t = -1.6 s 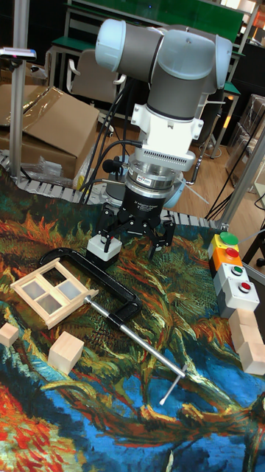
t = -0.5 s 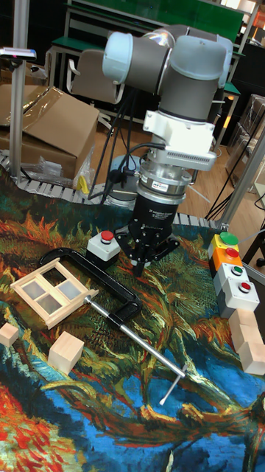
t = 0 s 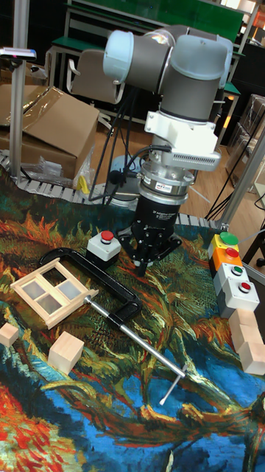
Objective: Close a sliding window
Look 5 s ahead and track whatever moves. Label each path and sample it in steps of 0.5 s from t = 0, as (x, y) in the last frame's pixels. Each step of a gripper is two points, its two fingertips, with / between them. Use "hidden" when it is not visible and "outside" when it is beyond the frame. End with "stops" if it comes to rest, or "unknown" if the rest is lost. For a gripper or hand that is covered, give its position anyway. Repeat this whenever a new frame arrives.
black two-finger gripper: (140, 276)/(143, 276) (136, 274)/(139, 274) (129, 274)/(133, 274) (117, 277)/(120, 277) (108, 285)/(111, 285) (102, 296)/(105, 297) (95, 297)/(99, 298) (89, 295)/(92, 296) (83, 293)/(86, 294) (77, 292)/(80, 292) (78, 290)/(81, 291)

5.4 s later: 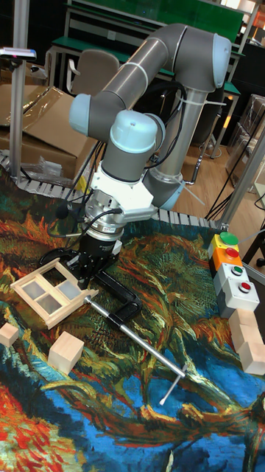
black two-finger gripper: (81, 289)/(84, 290) (77, 289)/(80, 290) (72, 289)/(74, 290) (68, 290)/(71, 290) (68, 289)/(71, 289) (67, 288)/(70, 288) (67, 288)/(70, 288) stops

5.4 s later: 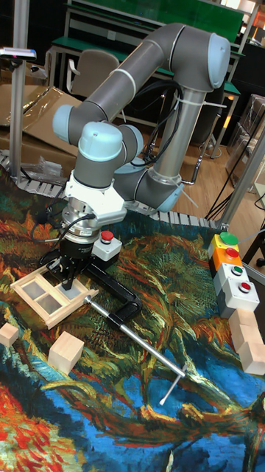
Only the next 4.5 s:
sliding window pane: (69, 290) (67, 289) (66, 287) (64, 285) (59, 280) (55, 275) (55, 274) stops
black two-finger gripper: (65, 290)/(68, 290) (64, 288)/(67, 288) (62, 286)/(65, 286) (60, 283)/(63, 283) (56, 278)/(59, 278) (52, 273)/(55, 273) (53, 270)/(55, 270) (60, 268)/(63, 268) (69, 266)/(72, 267) (75, 265)/(77, 266)

